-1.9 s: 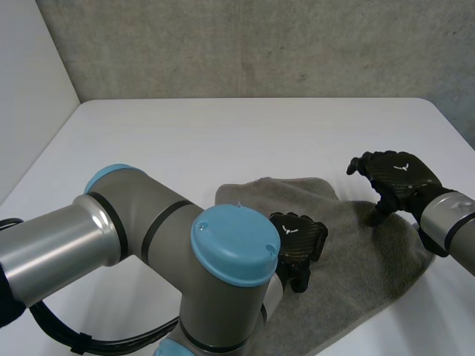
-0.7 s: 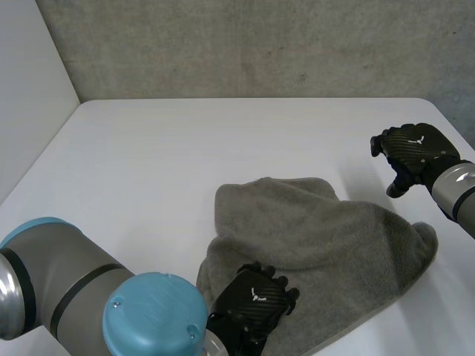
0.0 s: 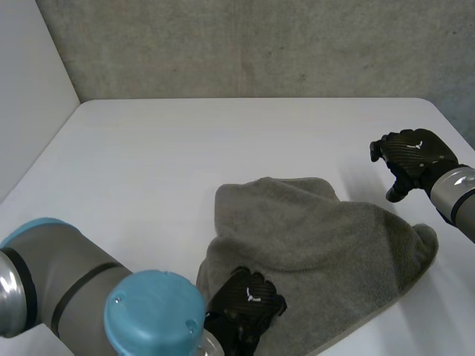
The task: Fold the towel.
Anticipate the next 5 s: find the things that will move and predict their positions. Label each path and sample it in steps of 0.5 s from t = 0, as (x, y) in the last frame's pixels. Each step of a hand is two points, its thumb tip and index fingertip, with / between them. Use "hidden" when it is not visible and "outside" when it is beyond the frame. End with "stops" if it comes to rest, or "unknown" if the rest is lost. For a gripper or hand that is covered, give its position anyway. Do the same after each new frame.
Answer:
gray towel: (308, 267) (308, 267) (308, 267) (286, 241) (274, 237) (272, 243) (271, 243) (271, 175) (244, 170) (241, 193) (251, 197)
left robot hand: (250, 349)/(282, 311) (239, 355)/(278, 311) (232, 343)/(267, 308) (188, 237)/(214, 201) (169, 208)/(191, 173) (168, 218)/(190, 184) (168, 219)/(190, 185) (166, 140)/(180, 108) (159, 156)/(175, 135) (157, 215)/(174, 199) (159, 228)/(194, 170)
right robot hand: (390, 198)/(374, 159) (390, 198)/(374, 159) (387, 202)/(370, 164) (392, 217)/(370, 173) (380, 263)/(352, 213) (365, 314)/(330, 259) (348, 327)/(317, 292) (370, 151)/(354, 128) (360, 154)/(342, 135) (373, 195)/(360, 182) (396, 203)/(369, 140)

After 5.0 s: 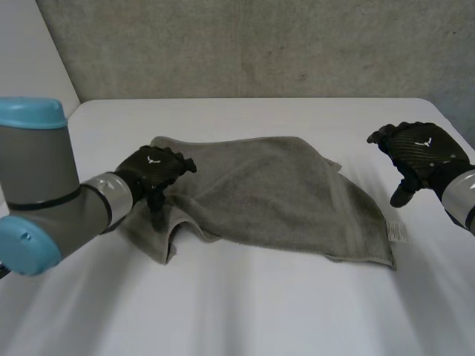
gray towel: (251, 197) (251, 197) (250, 195) (256, 186) (268, 173) (263, 136) (266, 73) (263, 110) (261, 168) (268, 206) (271, 215)
left robot hand: (159, 228)/(194, 170) (170, 251)/(195, 187) (170, 240)/(185, 192) (158, 226)/(167, 184) (133, 203)/(145, 165) (94, 111)/(104, 69) outside (121, 84)/(127, 63) (117, 179)/(125, 150) (98, 220)/(115, 178) (133, 202)/(150, 168)
right robot hand: (396, 203)/(369, 140) (370, 274)/(344, 231) (372, 259)/(351, 229) (405, 217)/(389, 189) (436, 162)/(421, 134) (463, 87)/(446, 56) outside (414, 84)/(400, 56) (408, 170)/(390, 143) (439, 201)/(413, 173) (425, 215)/(397, 192)

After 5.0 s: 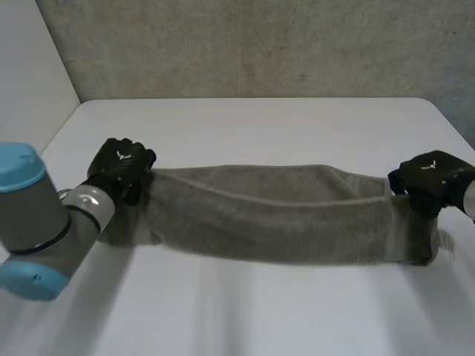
gray towel: (271, 215) (266, 194) (269, 202) (294, 207) (319, 212) (344, 217) (334, 216) (323, 214) (315, 214) stops
left robot hand: (133, 202)/(150, 168) (148, 178)/(159, 148) (156, 194)/(171, 136) (154, 202)/(171, 140) (153, 211)/(170, 143) (151, 220)/(169, 147) (152, 220)/(171, 147) (154, 219)/(172, 146) (155, 220)/(174, 147) (156, 221)/(175, 150) (156, 222)/(175, 151)
right robot hand: (425, 215)/(397, 192) (393, 173)/(379, 147) (391, 179)/(373, 131) outside outside outside outside outside (392, 178)/(384, 147) (366, 186)/(356, 156) (344, 192)/(337, 168)

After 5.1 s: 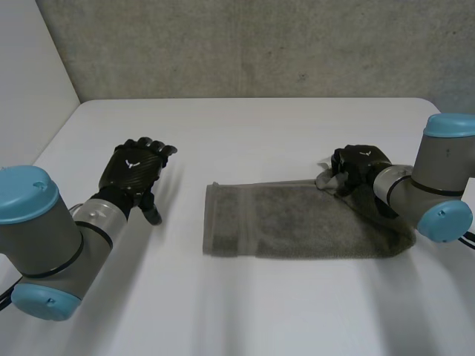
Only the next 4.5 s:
gray towel: (315, 214) (301, 211) (293, 213) (289, 216) (286, 220) (275, 221) (262, 222) (253, 224) (254, 226) (256, 227)
left robot hand: (156, 222)/(175, 151) (155, 222)/(174, 150) (175, 224)/(194, 152) (208, 228)/(230, 156) (242, 231)/(265, 159) (221, 220)/(238, 148) (185, 205)/(195, 132) (168, 198)/(173, 126) (220, 227)/(234, 154) (226, 236)/(241, 163)
right robot hand: (340, 193)/(334, 171) (311, 175)/(296, 153) (311, 184)/(291, 157) (330, 213)/(308, 176) (349, 241)/(325, 195) (311, 238)/(285, 208) (260, 229)/(231, 220) (230, 223)/(200, 222) (283, 232)/(258, 182) (294, 221)/(271, 160)

